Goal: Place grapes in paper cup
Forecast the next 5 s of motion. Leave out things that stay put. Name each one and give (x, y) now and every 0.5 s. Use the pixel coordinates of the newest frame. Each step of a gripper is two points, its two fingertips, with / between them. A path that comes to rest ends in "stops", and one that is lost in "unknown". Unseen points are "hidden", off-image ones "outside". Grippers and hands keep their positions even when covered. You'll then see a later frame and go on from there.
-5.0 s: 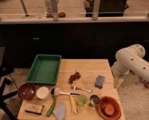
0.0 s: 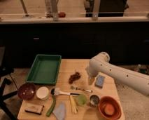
robot's right gripper: (89, 85)/(85, 70) (87, 84)/(83, 69) (85, 83)/(81, 69) (83, 82)/(78, 69) (81, 82)/(76, 70) (81, 83)/(75, 70) (81, 83)/(75, 71) (81, 83)/(75, 72) (81, 84)/(74, 72) (81, 84)/(74, 73) (80, 84)/(75, 75)

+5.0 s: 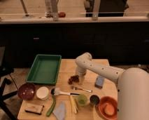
bunch of red grapes: (74, 79) (71, 80) (68, 81) (65, 82) (63, 83) (60, 84) (57, 85) (54, 86) (51, 87) (48, 88) (46, 87)
robot's right gripper: (80, 84)/(75, 75) (78, 81)/(76, 78) (77, 79)/(76, 78) (76, 76)/(75, 75) (74, 74)/(73, 73) (70, 74)/(68, 73) (62, 76)/(61, 74) (57, 77)/(56, 76) (51, 81)/(50, 80) (46, 84)/(45, 83) (46, 84)/(44, 83)

